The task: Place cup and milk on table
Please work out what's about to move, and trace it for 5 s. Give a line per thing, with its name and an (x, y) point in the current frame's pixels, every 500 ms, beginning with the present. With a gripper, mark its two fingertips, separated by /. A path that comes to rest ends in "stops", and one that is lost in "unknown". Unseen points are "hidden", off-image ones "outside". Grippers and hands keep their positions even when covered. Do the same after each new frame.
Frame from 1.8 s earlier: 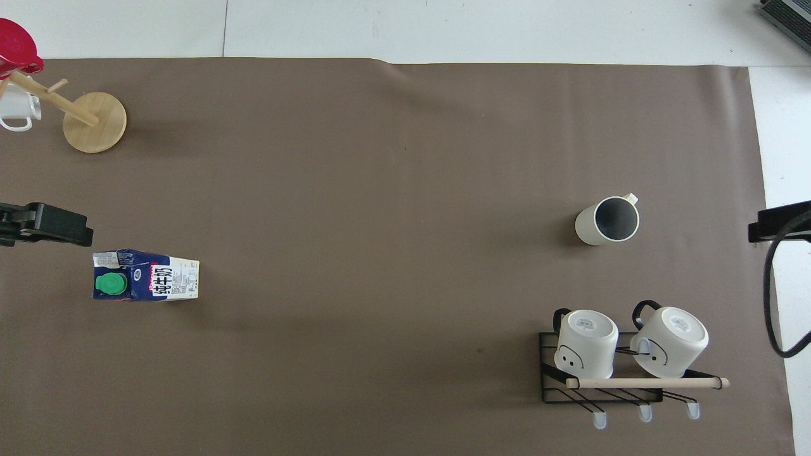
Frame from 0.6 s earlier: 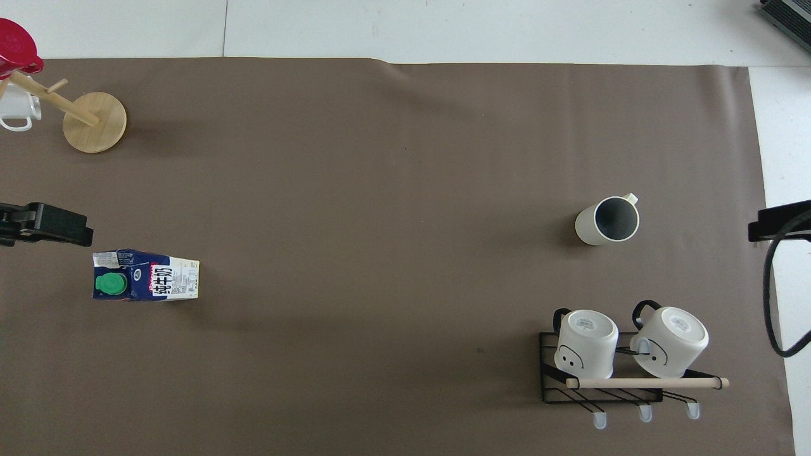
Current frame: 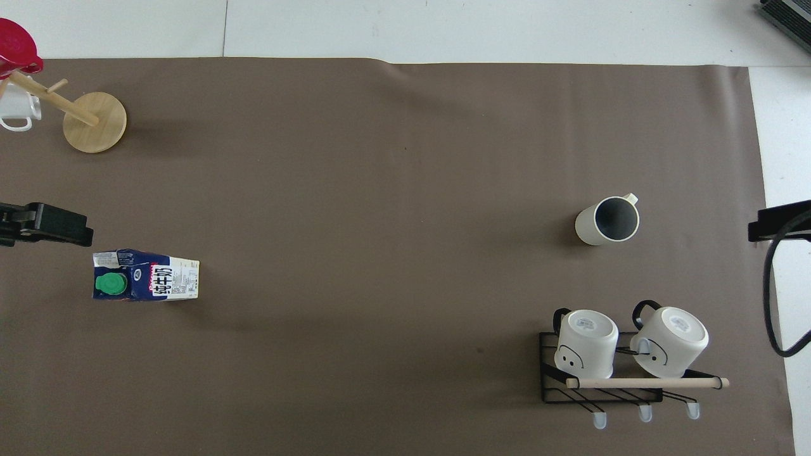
robot's right gripper: outside/(757, 231) outside/(756, 232) outside/(756, 232) outside/(754, 228) (806, 217)/(730, 211) (711, 196)/(647, 191) (642, 195)/(589, 193) (617, 208)/(570, 206) (610, 219)/(564, 217) (609, 220)/(565, 219) (592, 221)/(580, 220)

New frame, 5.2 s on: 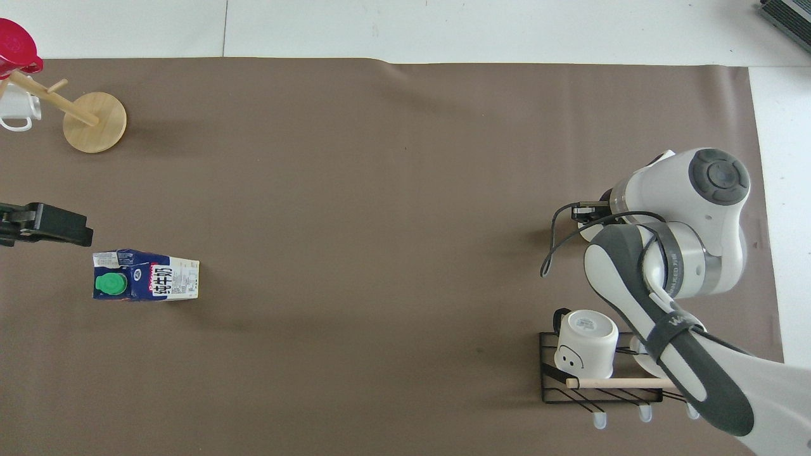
white cup with dark interior: (611, 218) (613, 212) (597, 200) (549, 212) hidden hidden hidden hidden hidden hidden hidden
robot's left gripper: (83, 237)/(10, 238) (82, 237)/(9, 238) (82, 237)/(9, 238) (82, 238)/(9, 239) (101, 259)/(32, 260) (126, 267)/(63, 267) (125, 269)/(65, 268) (130, 281)/(71, 279) (133, 279)/(74, 277) (139, 279)/(81, 277) (147, 278)/(91, 276)
robot's right gripper: (589, 219)/(587, 219) (592, 213)/(590, 212) (579, 194)/(577, 193) (521, 209)/(519, 208) (459, 221)/(457, 220) (410, 235)/(409, 234) (408, 247)/(406, 247) (409, 254)/(408, 253) (409, 257)/(406, 255) (426, 257)/(394, 246) (450, 231)/(403, 212)

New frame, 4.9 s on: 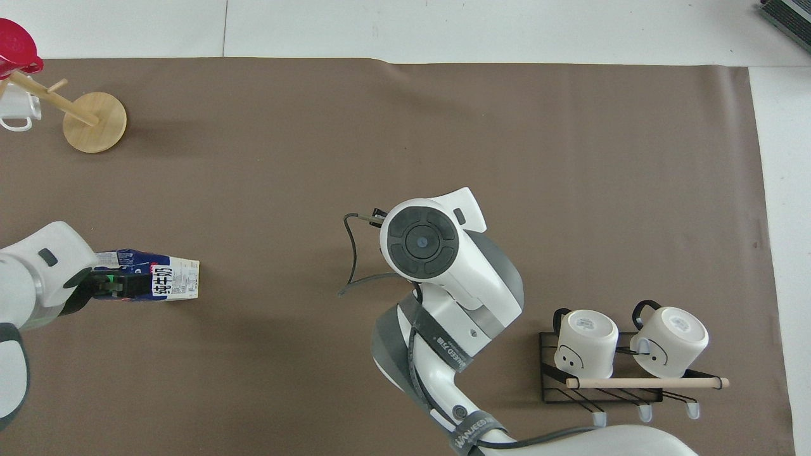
blue milk carton with green cap: (146, 276) (146, 276) (146, 276) (145, 276) (146, 273) (155, 263) (231, 256) (304, 261) (321, 256) (333, 259) (335, 259)
robot's left gripper: (145, 278)/(89, 276) (148, 278)/(92, 276) (148, 278)/(92, 275) (143, 277)/(106, 276) (136, 275)/(106, 274) (153, 264)/(121, 264) (229, 254)/(196, 258) (309, 259)/(279, 263) (326, 253)/(297, 256) (338, 254)/(308, 258) (342, 256)/(312, 260)
robot's right gripper: (441, 237)/(395, 220) (501, 219)/(450, 198) (570, 205)/(513, 189) (700, 209)/(633, 197) (775, 229)/(703, 217) (805, 223)/(731, 213) (802, 223)/(728, 214) (796, 224)/(721, 217) (792, 227)/(717, 221) stops

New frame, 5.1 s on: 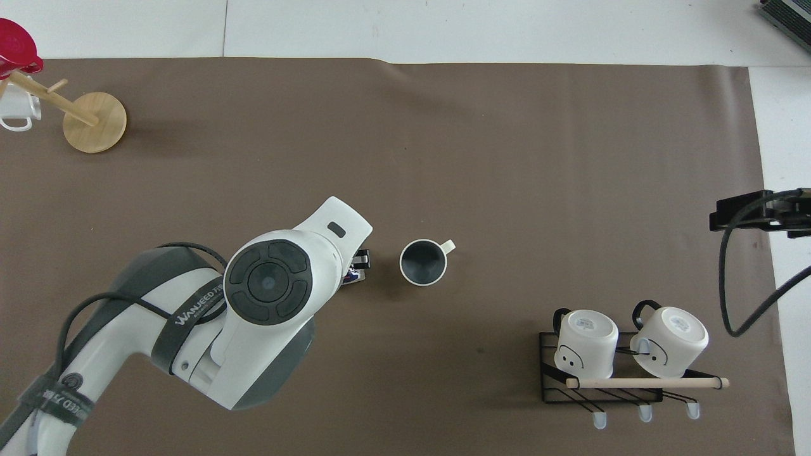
robot's left gripper: (344, 257)/(312, 260) (356, 247)/(301, 254) (331, 235)/(269, 243) (215, 225)/(143, 223) (134, 225)/(57, 221) (92, 234)/(14, 229) (96, 239)/(17, 233) (100, 239)/(26, 236) stops

